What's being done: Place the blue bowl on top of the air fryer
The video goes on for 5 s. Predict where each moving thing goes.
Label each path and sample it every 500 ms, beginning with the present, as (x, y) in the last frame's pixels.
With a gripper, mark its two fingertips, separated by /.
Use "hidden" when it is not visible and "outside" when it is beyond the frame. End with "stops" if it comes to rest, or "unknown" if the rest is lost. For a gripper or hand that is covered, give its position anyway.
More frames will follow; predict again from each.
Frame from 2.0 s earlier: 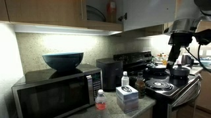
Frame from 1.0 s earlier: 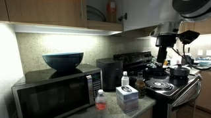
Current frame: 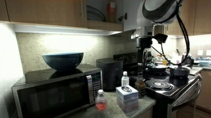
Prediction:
blue bowl: (63, 61) (63, 61) (63, 61) (63, 61) (63, 61) (63, 61) (62, 61) (62, 61) (69, 60) (78, 59) (93, 57)
gripper: (143, 68)/(140, 70) (119, 60)/(113, 61) (111, 57)/(104, 58) (101, 52)/(92, 51) (96, 52)/(87, 51) (89, 51)/(79, 47) (82, 57)/(72, 52) (79, 57)/(73, 55) (84, 53)/(83, 53) (96, 50)/(95, 50) (110, 49)/(109, 49)

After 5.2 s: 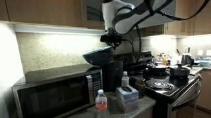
blue bowl: (99, 56) (109, 55) (102, 56) (100, 56) (103, 55) (106, 55) (108, 55) (111, 54) stops
gripper: (115, 49)/(114, 49) (124, 49)/(123, 49) (117, 53)/(116, 53) (114, 52)/(113, 52) (118, 52)/(117, 52) (118, 52)/(117, 52) (122, 52)/(121, 52) (124, 52)/(122, 52) (124, 52)/(123, 52) (124, 52)/(122, 51) (125, 50)/(120, 48)

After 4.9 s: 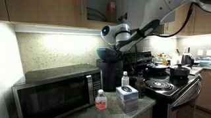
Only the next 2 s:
gripper: (125, 51)/(120, 49) (125, 46)/(117, 43) (122, 42)/(114, 38) (119, 45)/(110, 41) (127, 43)/(116, 41)

